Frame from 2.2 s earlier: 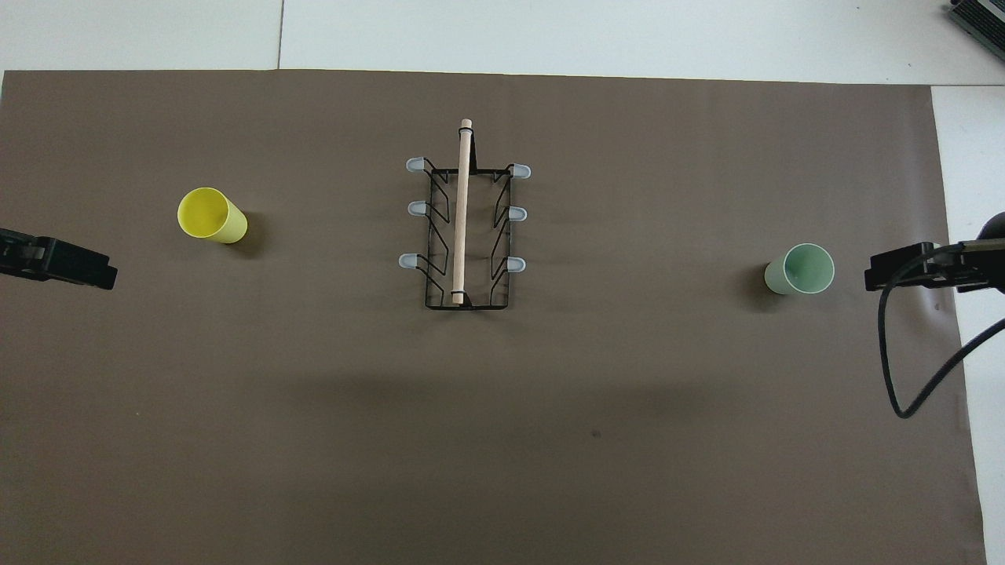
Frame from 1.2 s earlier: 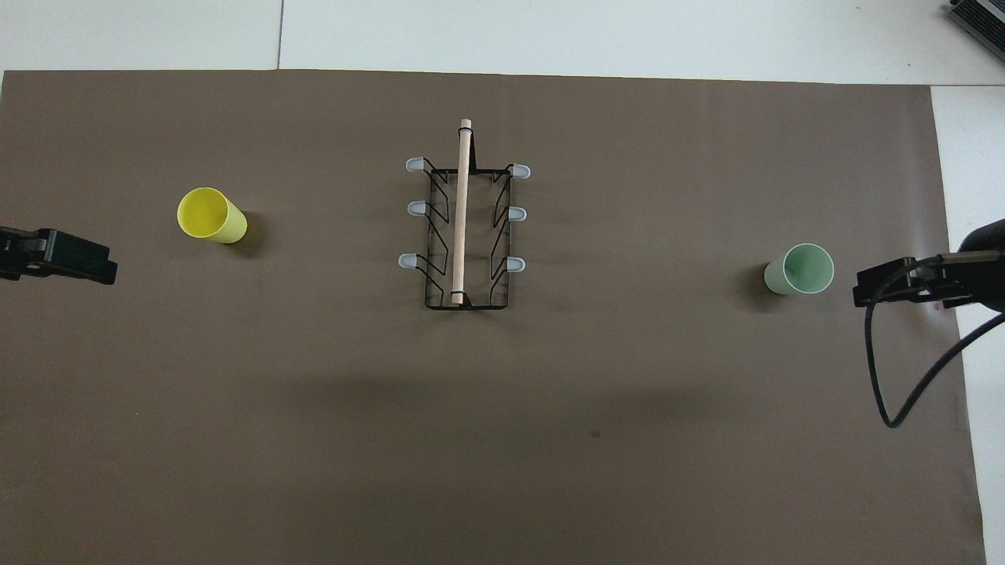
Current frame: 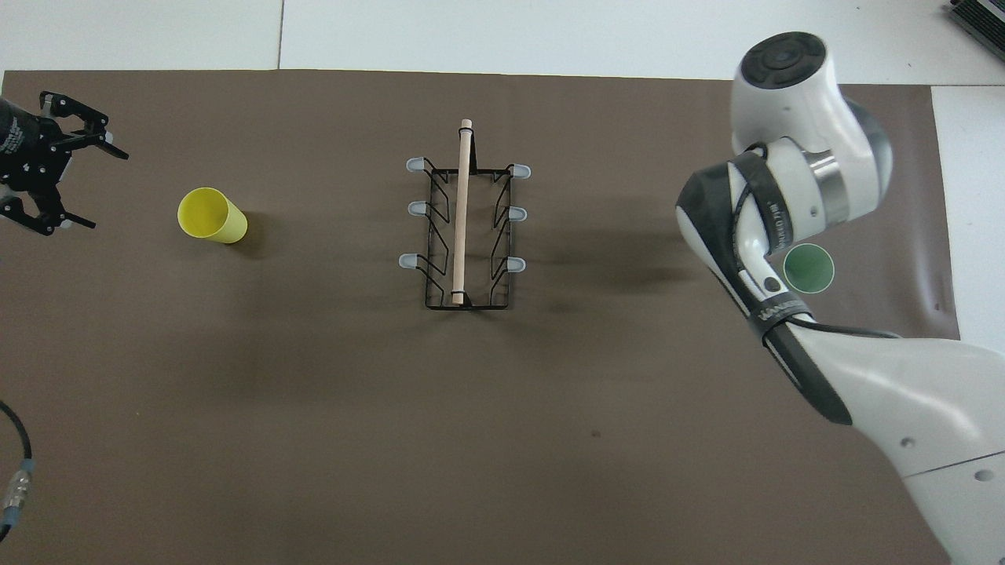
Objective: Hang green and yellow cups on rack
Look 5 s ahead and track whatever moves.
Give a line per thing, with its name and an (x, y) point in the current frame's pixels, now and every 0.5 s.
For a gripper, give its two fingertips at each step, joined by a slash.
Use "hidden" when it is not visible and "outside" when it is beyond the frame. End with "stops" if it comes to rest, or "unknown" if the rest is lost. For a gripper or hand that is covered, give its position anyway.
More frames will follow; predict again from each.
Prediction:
yellow cup: (212, 215) (212, 215) (212, 215) (212, 215) (216, 210) (223, 199) (238, 198) (244, 168) (228, 137) (222, 135) (274, 163)
green cup: (799, 270) (799, 270) (799, 270) (799, 270) (801, 269) (804, 267) (809, 263) (809, 262) (780, 248) (740, 232) (700, 223)
robot's left gripper: (116, 157)/(85, 221) (117, 138)/(118, 196) (126, 165)/(137, 217) (161, 199)/(179, 246) (190, 185)/(220, 229) (214, 182)/(248, 223) (235, 183)/(259, 218) (235, 151)/(260, 185) (205, 107)/(235, 146) (219, 93)/(217, 140) (270, 121)/(237, 154)
robot's right gripper: (793, 194)/(750, 238) (767, 223)/(764, 278) (764, 241)/(777, 294) (768, 247)/(780, 301) (773, 241)/(786, 293) (790, 235)/(802, 288) (800, 236)/(812, 286) (806, 240)/(812, 279) (778, 223)/(767, 264) (767, 220)/(741, 258) (719, 211)/(687, 245)

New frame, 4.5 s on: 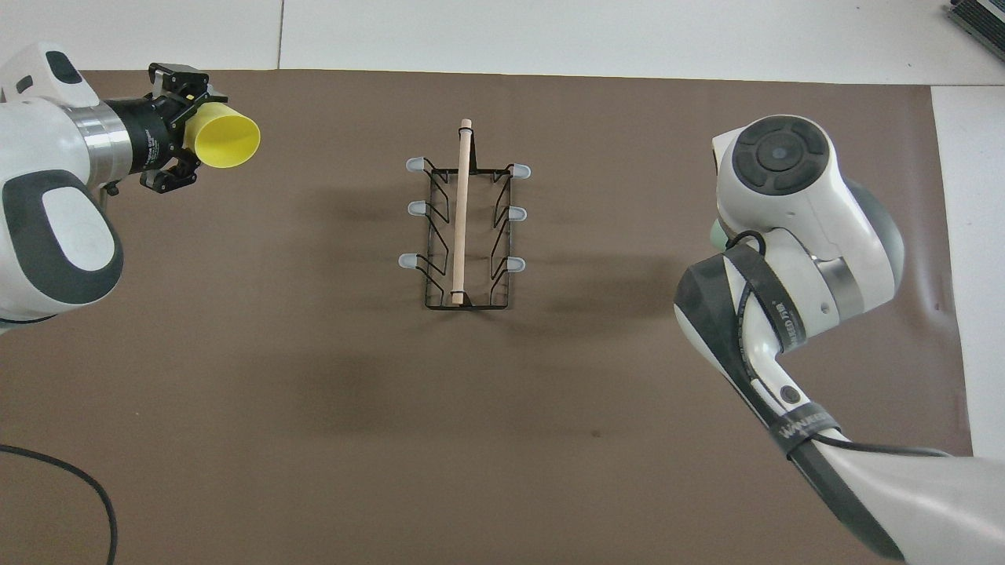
yellow cup: (221, 135) (279, 165) (334, 195) (369, 229) (367, 230) (380, 237) (398, 250) (408, 259) (413, 266) stops
green cup: (736, 231) (697, 222) (658, 216) (633, 223) (626, 224) (572, 235) (544, 242) (530, 251) (523, 256) (516, 261) (517, 268)
robot's left gripper: (219, 95)/(214, 141) (275, 124)/(241, 156) (340, 167)/(296, 190) (395, 213)/(352, 235) (389, 209)/(346, 231) (400, 216)/(359, 238) (417, 226)/(379, 250) (424, 230)/(381, 257) (425, 228)/(370, 264) (374, 192)/(311, 221) (287, 174)/(216, 191)
robot's right gripper: (764, 219)/(737, 257) (715, 211)/(682, 244) (668, 207)/(641, 241) (635, 208)/(612, 243) (624, 206)/(604, 239) (570, 215)/(549, 247) (544, 222)/(524, 254) (527, 235)/(510, 268) (527, 233)/(508, 267) (510, 240)/(491, 276) (521, 244)/(500, 277)

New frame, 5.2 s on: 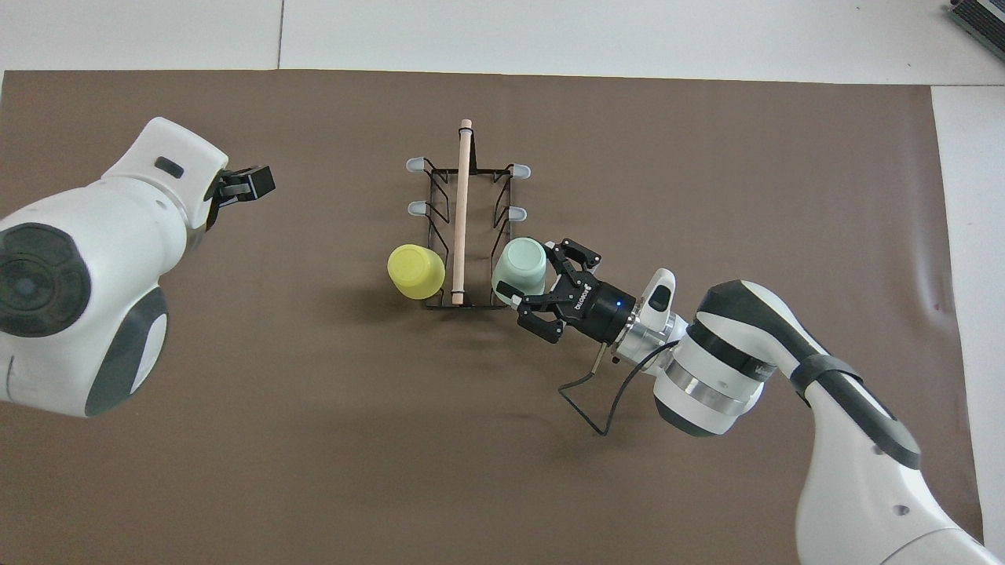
robot's left gripper: (251, 173)/(179, 187) (178, 203)/(100, 207) (120, 231)/(35, 220) (127, 263)/(42, 246) (122, 273)/(35, 254) (122, 269)/(32, 256) stops
robot's right gripper: (525, 243)/(500, 283) (547, 226)/(516, 274) (642, 202)/(614, 260) (745, 210)/(735, 271) (814, 201)/(815, 264) (834, 187)/(811, 247) (778, 194)/(735, 244) (798, 213)/(726, 236) (916, 251)/(831, 252) (972, 296)/(887, 294) (951, 278)/(864, 272)

